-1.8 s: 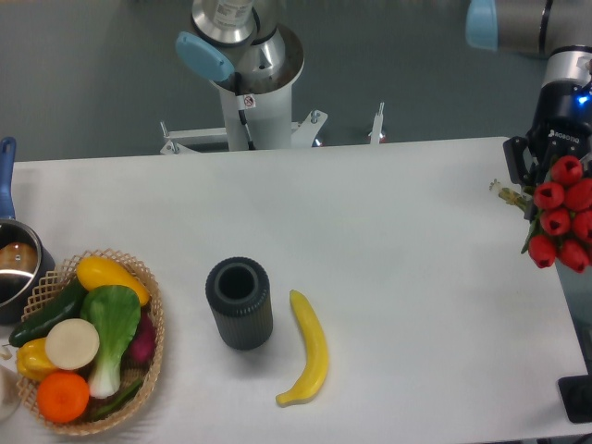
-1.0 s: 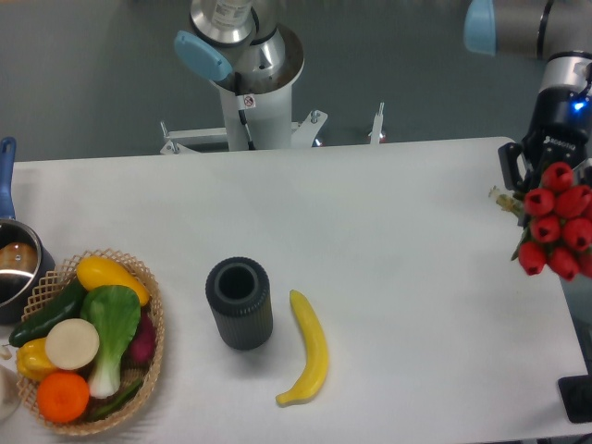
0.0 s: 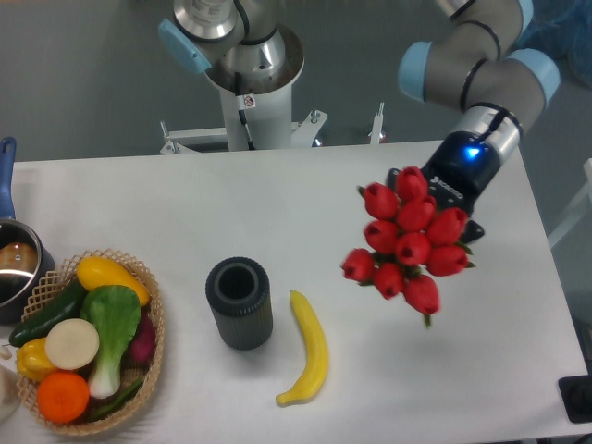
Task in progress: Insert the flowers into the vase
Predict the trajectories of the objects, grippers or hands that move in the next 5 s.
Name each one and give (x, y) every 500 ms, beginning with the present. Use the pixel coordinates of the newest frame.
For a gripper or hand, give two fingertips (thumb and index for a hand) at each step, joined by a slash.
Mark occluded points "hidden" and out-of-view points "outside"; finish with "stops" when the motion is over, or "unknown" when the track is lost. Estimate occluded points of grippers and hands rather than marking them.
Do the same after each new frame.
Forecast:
red tulip bouquet: (410, 242) (319, 204) (246, 201) (225, 204) (219, 219) (218, 231) (222, 241) (233, 248) (246, 253) (259, 259) (257, 263)
dark ribbed vase: (240, 303) (240, 303) (240, 303) (240, 303) (240, 303) (240, 303) (240, 303) (240, 305) (240, 308) (240, 310) (246, 317)
gripper: (405, 272)/(385, 258) (317, 252)/(299, 233) (247, 248)/(233, 227) (224, 250)/(212, 229) (220, 263)/(207, 244) (214, 263)/(202, 245) (219, 271)/(207, 253) (235, 289)/(222, 271) (252, 296)/(233, 271) (263, 299)/(235, 264) (265, 299)/(233, 260)

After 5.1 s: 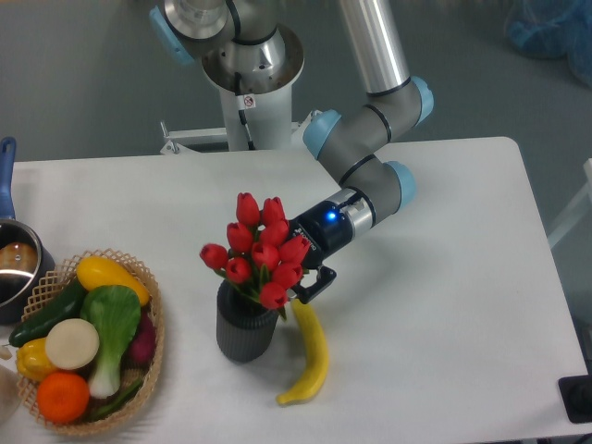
red tulip bouquet: (256, 264) (253, 266) (256, 267) (233, 273) (223, 274) (220, 273) (215, 261) (212, 254) stops
dark ribbed vase: (247, 318) (250, 320) (251, 320) (245, 320) (244, 320) (244, 318) (239, 310) (236, 306) stops
human hand: outside outside outside outside outside (235, 409)/(267, 362) (225, 386)/(264, 343) (222, 378)/(260, 337) outside outside outside
gripper: (269, 300)/(233, 256) (269, 300)/(232, 253) (273, 301)/(234, 254) (260, 308)/(224, 261) (254, 314)/(219, 267) (275, 310)/(238, 266) (318, 284)/(276, 245) (431, 252)/(377, 227) (557, 164)/(495, 160) (581, 86)/(520, 93) (584, 58)/(523, 56)

